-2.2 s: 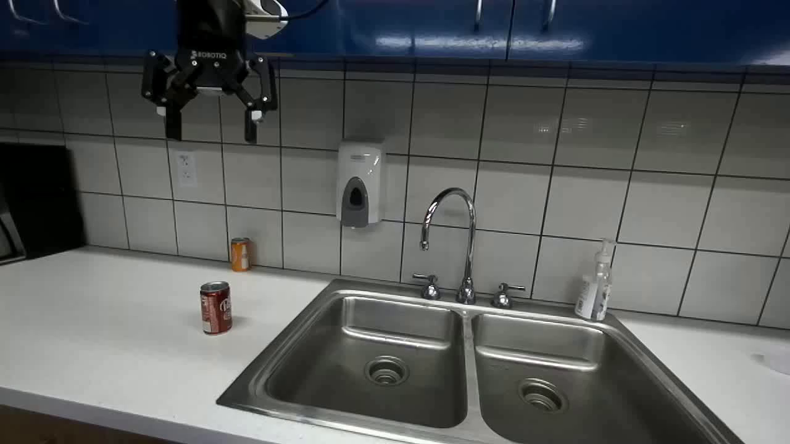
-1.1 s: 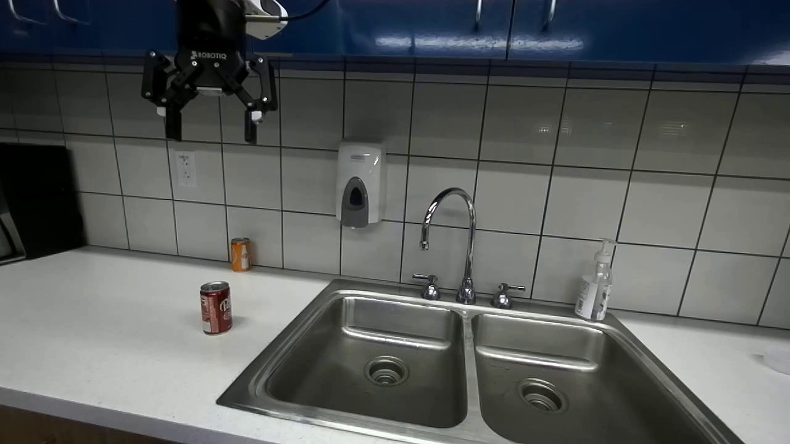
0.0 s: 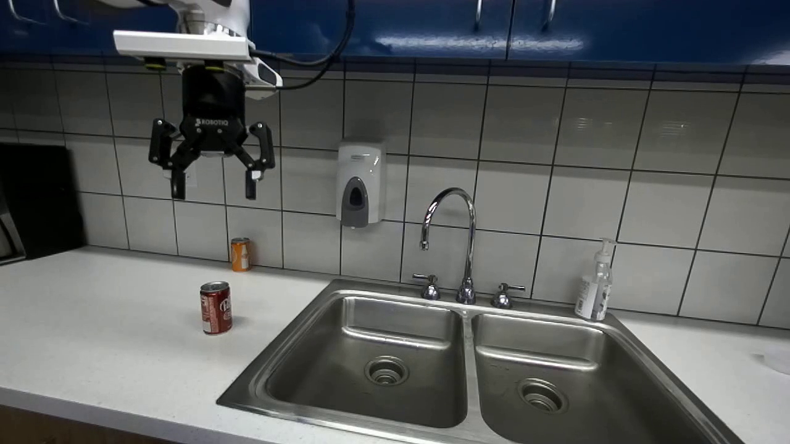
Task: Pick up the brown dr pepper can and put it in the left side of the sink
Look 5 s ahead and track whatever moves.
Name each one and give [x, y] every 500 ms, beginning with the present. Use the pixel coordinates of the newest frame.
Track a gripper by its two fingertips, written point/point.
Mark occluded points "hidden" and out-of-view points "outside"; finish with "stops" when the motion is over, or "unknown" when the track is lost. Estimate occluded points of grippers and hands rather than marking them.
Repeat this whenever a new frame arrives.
gripper: [251, 197]/[183, 197] [256, 241]/[194, 247] [259, 254]/[203, 262] [256, 274]/[203, 283] [250, 285]/[200, 293] [241, 283]/[195, 290] [240, 281]/[196, 287] [238, 286]/[196, 292] [238, 293]/[197, 298] [238, 299]/[198, 303] [238, 299]/[198, 304]

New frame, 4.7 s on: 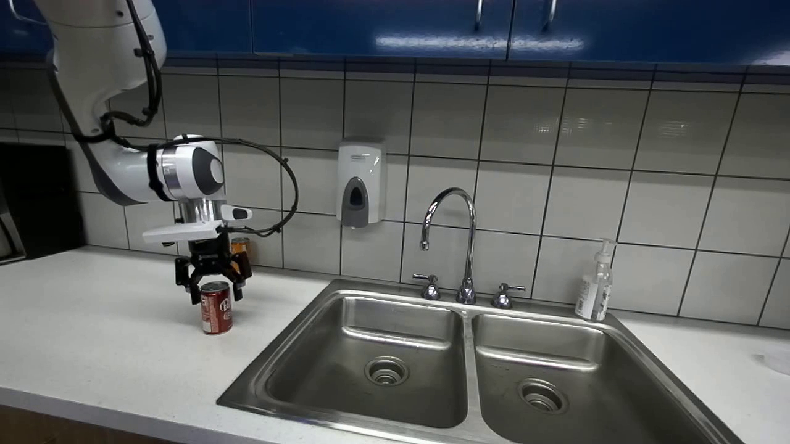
brown Dr Pepper can: [216, 308] [216, 308] [216, 308] [221, 305] [227, 302] [233, 299] [250, 304] [291, 317] [331, 334] [356, 348] [367, 370]
gripper: [238, 300]/[198, 304] [238, 300]/[198, 304] [236, 302]/[199, 306] [232, 304]/[205, 307] [233, 302]/[206, 306] [245, 294]/[219, 297] [260, 300]/[233, 302] [303, 314]/[276, 314] [344, 330]/[315, 331] [370, 345]/[342, 345] [379, 368]/[352, 369]

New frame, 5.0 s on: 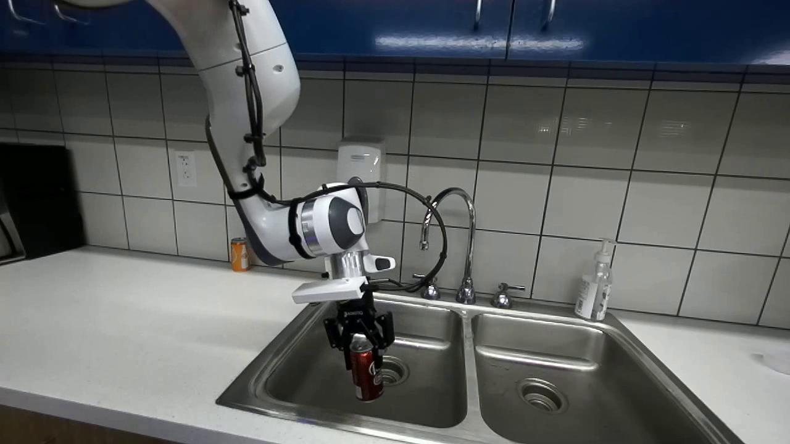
brown Dr Pepper can: [367, 370] [359, 374] [351, 379] stops
gripper: [379, 368]/[352, 369] [377, 379]/[351, 380] [362, 376]/[337, 377] [359, 375]/[334, 375] [359, 376]/[334, 376] [362, 375]/[333, 375] [367, 369]/[331, 368] [370, 333]/[334, 333] [343, 308]/[305, 310] [294, 303]/[254, 307] [262, 295]/[219, 300]

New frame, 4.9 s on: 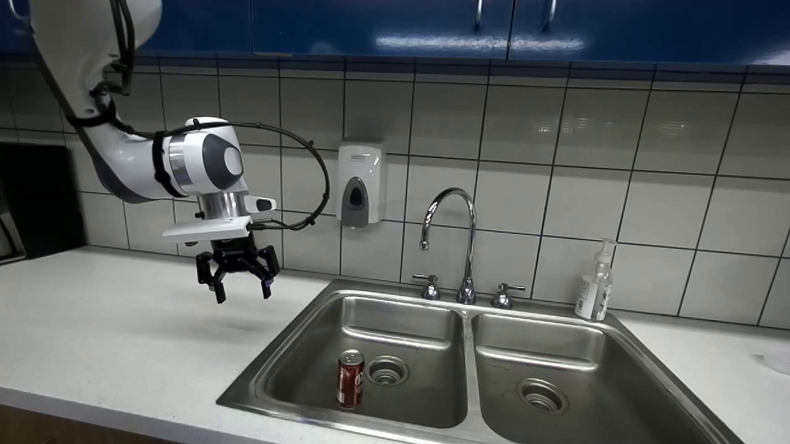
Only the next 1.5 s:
gripper: [266, 297]/[223, 302] [253, 289]/[209, 294] [244, 287]/[199, 293] [244, 287]/[199, 293]

